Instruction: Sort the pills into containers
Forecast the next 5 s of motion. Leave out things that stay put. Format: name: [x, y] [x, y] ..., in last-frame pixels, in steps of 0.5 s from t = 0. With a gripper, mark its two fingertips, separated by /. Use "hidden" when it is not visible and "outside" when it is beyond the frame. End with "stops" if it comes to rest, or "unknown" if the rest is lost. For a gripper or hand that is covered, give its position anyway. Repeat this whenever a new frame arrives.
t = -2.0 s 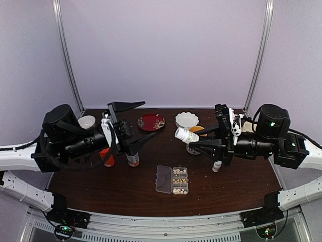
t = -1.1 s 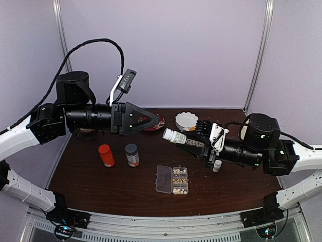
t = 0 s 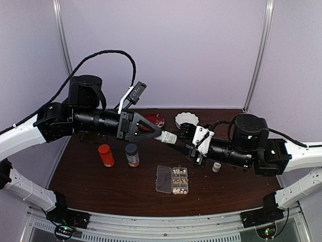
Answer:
white pill bottle: [166, 137] [167, 137] [168, 140] [169, 148] [172, 146] [176, 142] [188, 132] [182, 132] [175, 134] [174, 132] [172, 132]
robot's left gripper: [157, 132]/[161, 133] [159, 135]/[161, 135] [162, 135]/[163, 139] [166, 144]/[164, 153] [168, 143]/[165, 147] [172, 126]/[168, 142] [150, 105]/[159, 142] [144, 97]/[153, 114] [157, 118]/[163, 122] [159, 125]/[165, 127] [162, 132]/[167, 133]
robot's right gripper: [169, 143]/[172, 134] [169, 143]/[172, 133] [170, 146]/[172, 136] [173, 157]/[172, 149] [173, 156]/[174, 151] [174, 152]/[174, 145] [191, 140]/[192, 131] [184, 139]/[186, 130] [177, 140]/[179, 131] [176, 138]/[179, 129] [174, 139]/[177, 129]

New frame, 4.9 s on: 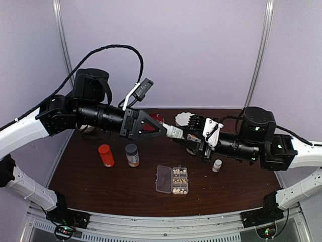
white pill bottle: [172, 131] [172, 133] [171, 135] [171, 133] [170, 144] [172, 146] [173, 137] [177, 136] [185, 130] [177, 129] [170, 130]
robot's left gripper: [161, 130]/[166, 132] [162, 131]/[167, 132] [163, 132]/[165, 133] [163, 131]/[165, 132] [164, 140]/[163, 148] [167, 140]/[164, 148] [168, 128]/[166, 131] [160, 112]/[162, 133] [145, 91]/[160, 127] [151, 112]/[158, 118] [157, 125]/[161, 125]
robot's right gripper: [174, 138]/[177, 129] [173, 139]/[176, 130] [173, 140]/[176, 131] [172, 141]/[174, 131] [172, 152]/[173, 143] [173, 154]/[174, 147] [174, 143]/[175, 137] [177, 145]/[178, 138] [190, 135]/[192, 127] [180, 136]/[183, 127] [172, 137]/[175, 127]

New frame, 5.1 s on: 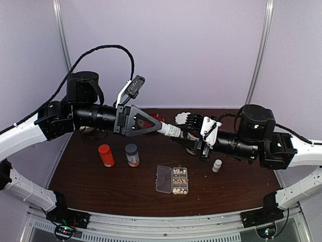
white pill bottle: [169, 130] [167, 132] [166, 133] [166, 134] [167, 134] [168, 139] [165, 151] [165, 143] [167, 129] [198, 115] [183, 129]
robot's left gripper: [157, 126]/[161, 126] [158, 128]/[162, 128] [158, 130]/[162, 130] [158, 131]/[160, 131] [158, 131]/[160, 132] [161, 136]/[161, 144] [161, 145]/[158, 155] [162, 132]/[160, 136] [166, 116]/[165, 128] [152, 117]/[159, 147] [140, 84]/[150, 97]
robot's right gripper: [172, 137]/[175, 127] [170, 137]/[172, 128] [169, 139]/[172, 130] [169, 139]/[172, 130] [168, 141]/[170, 132] [169, 148]/[170, 139] [168, 158]/[167, 152] [166, 145]/[166, 143] [168, 141]/[169, 137] [199, 125]/[199, 117] [185, 135]/[188, 126]

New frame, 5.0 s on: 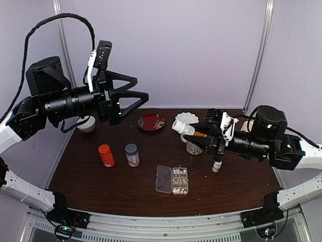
white pill bottle: [184, 129] [176, 128] [171, 128] [166, 132] [166, 132] [167, 131] [168, 141] [167, 141] [166, 131] [162, 152] [161, 156]
robot's left gripper: [138, 82]/[149, 98] [157, 120]/[165, 121] [157, 125]/[165, 126] [160, 128]/[165, 128] [160, 129]/[162, 129] [160, 127]/[161, 129] [163, 136]/[161, 146] [163, 138]/[161, 146] [163, 125]/[162, 131] [158, 148]/[156, 155] [157, 149]/[155, 157]
robot's right gripper: [185, 136]/[188, 127] [177, 134]/[180, 125] [172, 135]/[175, 125] [168, 137]/[171, 127] [168, 137]/[171, 127] [167, 138]/[170, 128] [170, 151]/[170, 142] [169, 148]/[168, 142] [171, 138]/[167, 130] [192, 153]/[194, 122] [168, 168]/[170, 142]

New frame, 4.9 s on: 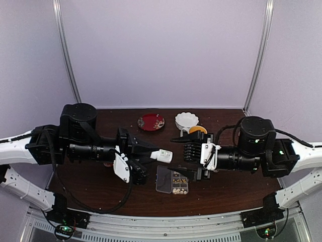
white pill bottle: [162, 156] [160, 155] [160, 155] [158, 153] [143, 161] hidden hidden hidden [122, 177] stops
robot's left gripper: [157, 149]/[155, 157] [156, 148]/[155, 156] [156, 148]/[155, 156] [156, 145]/[155, 153] [137, 156]/[138, 163] [118, 166]/[121, 171] [118, 173]/[122, 180] [116, 160]/[127, 177] [110, 133]/[127, 146] [107, 137]/[125, 143] [109, 137]/[127, 144]
robot's right gripper: [169, 167]/[172, 140] [164, 161]/[166, 149] [164, 162]/[166, 152] [167, 166]/[172, 140] [184, 165]/[193, 138] [181, 168]/[190, 143] [186, 168]/[195, 143] [190, 162]/[204, 142] [212, 149]/[228, 143] [212, 159]/[224, 156] [213, 162]/[223, 160]

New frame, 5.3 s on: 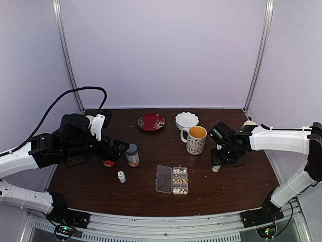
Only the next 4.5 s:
clear pill organizer with hinged lid: [172, 180] [172, 180] [172, 180] [172, 180] [172, 180] [174, 179] [176, 179] [178, 179] stops
robot's left gripper: [111, 139]/[128, 146] [117, 143]/[133, 150] [135, 164]/[142, 167] [146, 174]/[150, 176] [149, 181]/[152, 183] [156, 180]/[159, 181] [161, 176]/[169, 180] [167, 177]/[177, 183] [169, 179]/[179, 184] [170, 179]/[178, 184]
robot's right gripper: [213, 161]/[223, 160] [213, 162]/[225, 160] [199, 166]/[210, 162] [194, 181]/[201, 179] [193, 185]/[193, 185] [188, 184]/[188, 184] [188, 185]/[188, 185] [187, 185]/[187, 185] [190, 180]/[191, 180] [184, 178]/[189, 176]

